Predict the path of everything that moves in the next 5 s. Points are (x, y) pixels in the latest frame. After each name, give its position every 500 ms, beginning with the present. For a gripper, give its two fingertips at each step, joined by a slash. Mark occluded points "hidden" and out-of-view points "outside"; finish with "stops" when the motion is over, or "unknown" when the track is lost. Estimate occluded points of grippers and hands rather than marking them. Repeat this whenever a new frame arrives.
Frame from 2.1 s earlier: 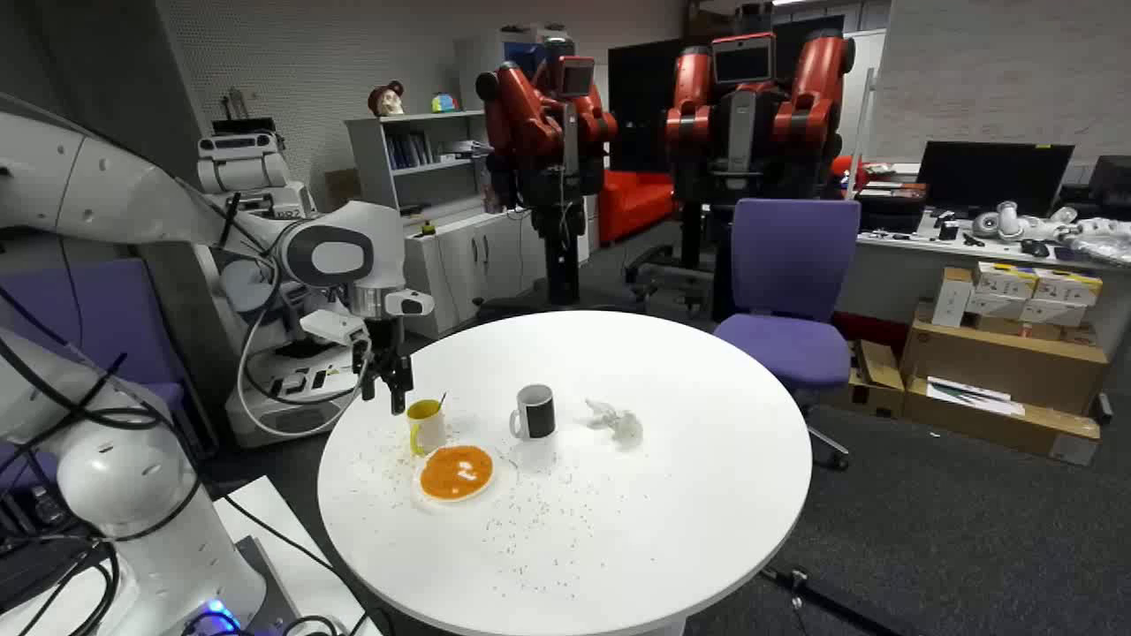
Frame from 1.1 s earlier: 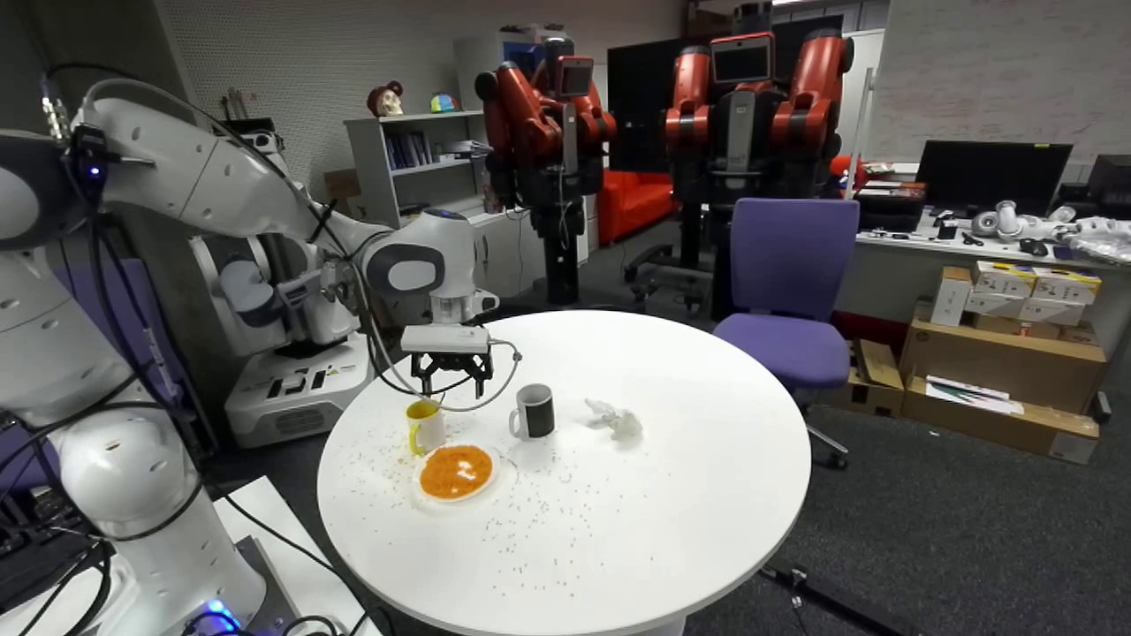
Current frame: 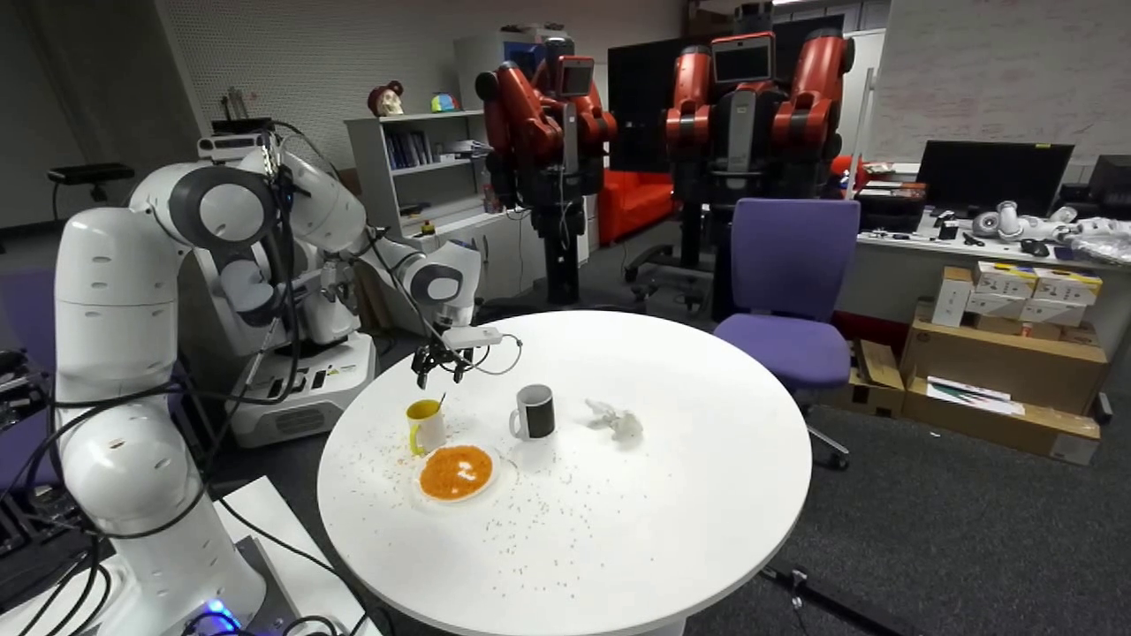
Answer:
gripper: (456, 382)/(424, 389) (461, 384)/(428, 389) (470, 393)/(434, 392) (464, 402)/(428, 397) (470, 398)/(435, 394) (466, 401)/(431, 393) (454, 407)/(419, 396) stops

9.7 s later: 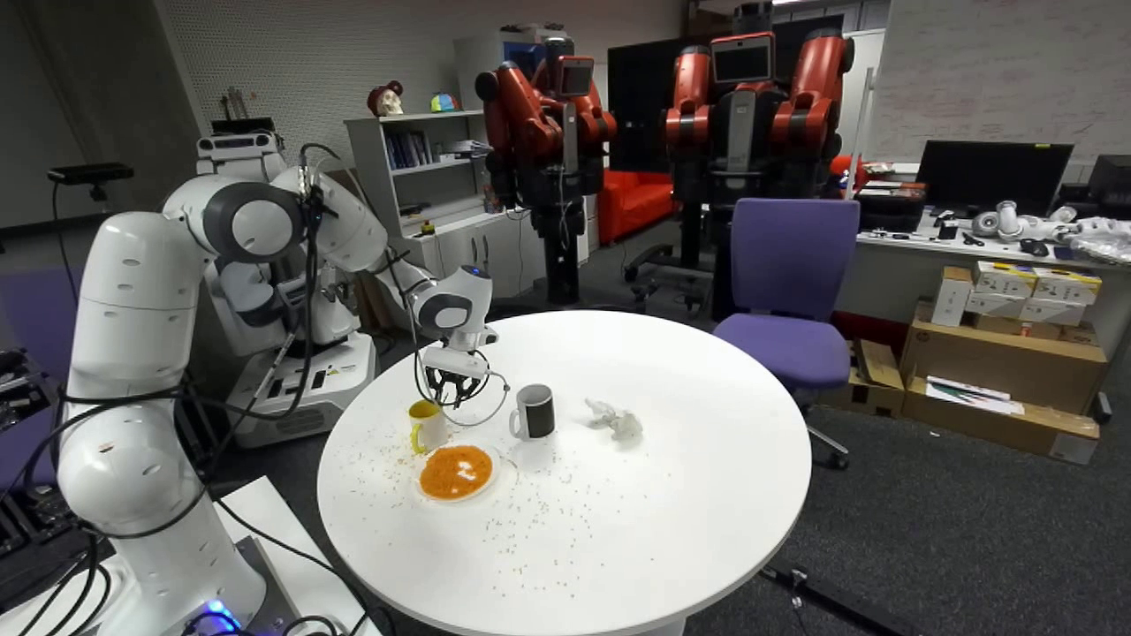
metal spoon: (433, 415) (435, 414) (436, 412) (436, 410) (435, 410) (435, 409) (435, 408) (435, 406) (433, 398) stops
gripper: (456, 408)/(440, 404) (456, 405)/(442, 402) (456, 404)/(444, 402) (458, 400)/(444, 398) (453, 399)/(441, 397) (449, 400)/(444, 399) (447, 398)/(446, 397) (443, 398)/(443, 398) (440, 389)/(440, 389) (436, 370)/(435, 370) (439, 361)/(439, 361)

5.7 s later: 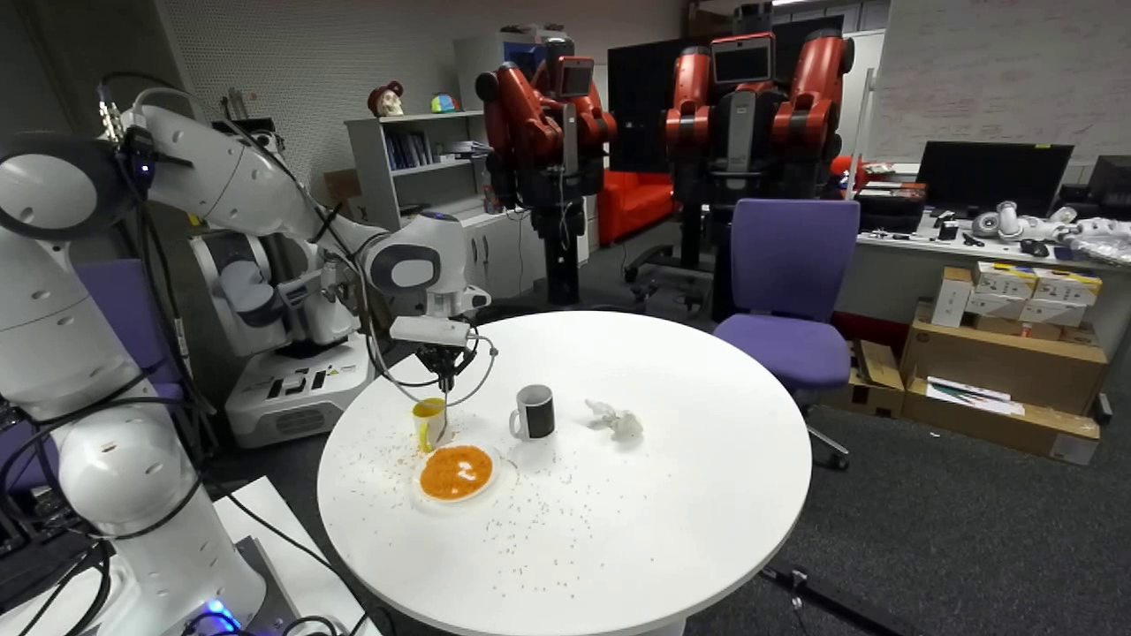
metal spoon: (445, 412) (438, 432) (438, 452) (440, 456) (438, 461) (433, 470) stops
gripper: (449, 391)/(448, 391) (441, 422)/(440, 421) (435, 440)/(434, 439) (435, 442)/(434, 441) (433, 446)/(432, 445) (433, 473)/(433, 472) (435, 479)/(435, 477) (444, 479)/(444, 478) (447, 473)/(447, 472) (445, 471)/(445, 470) (439, 477)/(439, 476)

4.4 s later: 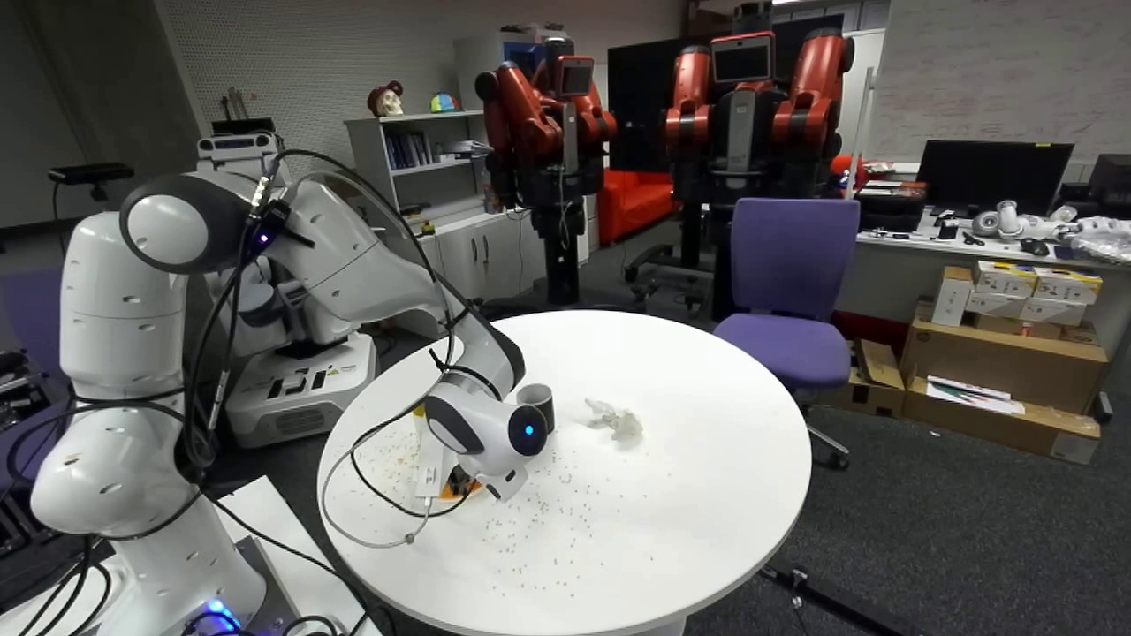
metal spoon: (436, 473) (436, 473) (436, 473) (439, 477) (444, 479) (444, 479) (448, 478) (452, 476) (456, 473) (459, 469) (463, 465)
gripper: (445, 471)/(445, 470) (440, 476)/(440, 475) (437, 479)/(438, 477) (441, 482)/(442, 481) (446, 485)/(446, 484) (448, 485)/(448, 483) (453, 486)/(453, 485) (458, 486)/(459, 485) (463, 484)/(464, 483) (467, 481)/(467, 480) (475, 473)/(475, 472)

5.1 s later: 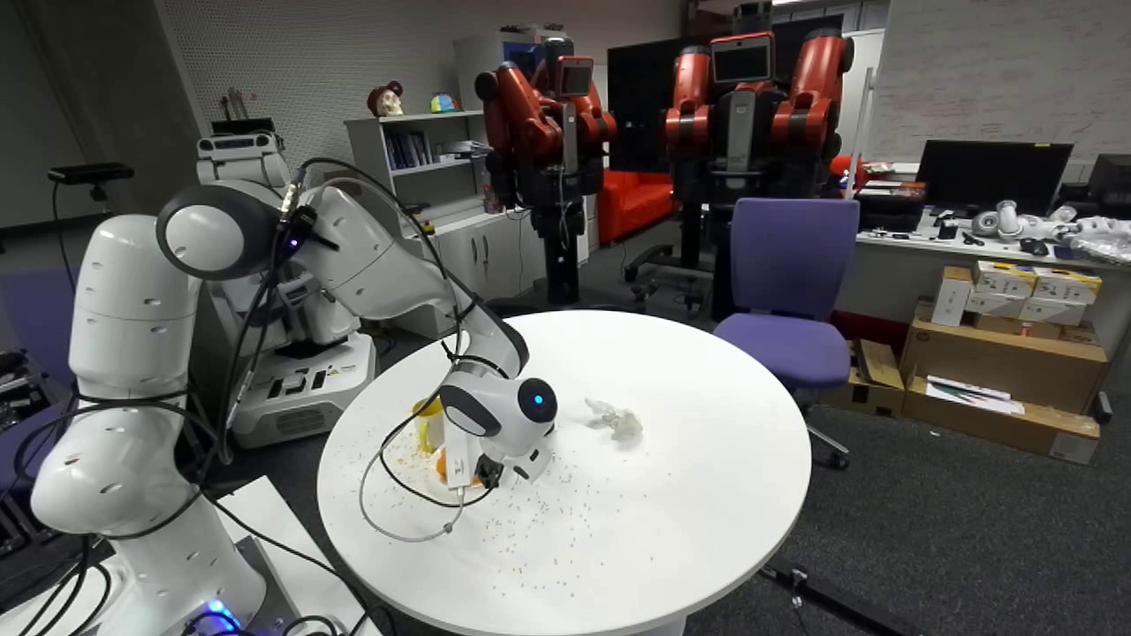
gripper: (476, 472)/(476, 471) (480, 463)/(480, 462) (482, 460)/(482, 459) (487, 457)/(487, 456) (489, 456)/(488, 455) (490, 454)/(490, 454) (494, 452)/(494, 451) (498, 450)/(498, 449) stops

